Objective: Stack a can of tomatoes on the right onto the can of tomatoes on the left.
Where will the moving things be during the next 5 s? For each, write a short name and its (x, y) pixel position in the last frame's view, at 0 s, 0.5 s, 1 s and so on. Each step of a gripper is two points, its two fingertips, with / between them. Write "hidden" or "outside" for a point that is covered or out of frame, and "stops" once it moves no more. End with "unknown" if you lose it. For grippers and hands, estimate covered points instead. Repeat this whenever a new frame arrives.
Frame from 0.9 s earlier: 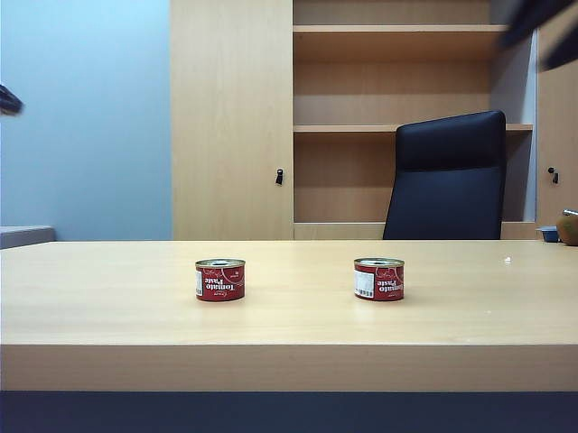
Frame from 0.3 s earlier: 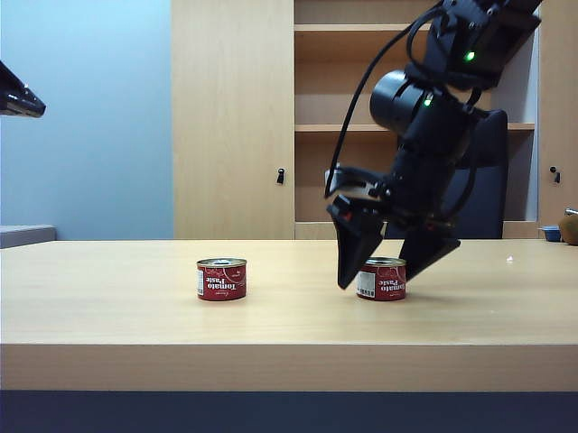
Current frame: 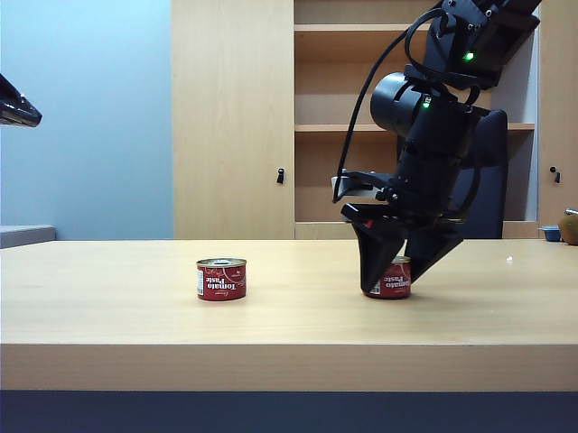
red tomato paste can: (387, 278) (276, 191) (217, 217) (221, 229) (221, 247) stops
robot's left gripper: (41, 123)/(41, 123) (41, 122)/(41, 122) (31, 124)/(31, 124) (32, 120)/(32, 120) (33, 118)/(33, 118) (33, 113)/(33, 113) outside outside outside outside outside
robot's right gripper: (367, 292)/(399, 289) (262, 195)/(292, 195) (197, 230)/(229, 225) (201, 248)/(237, 242) (189, 247)/(239, 240) (182, 76)/(187, 77) outside outside outside outside outside

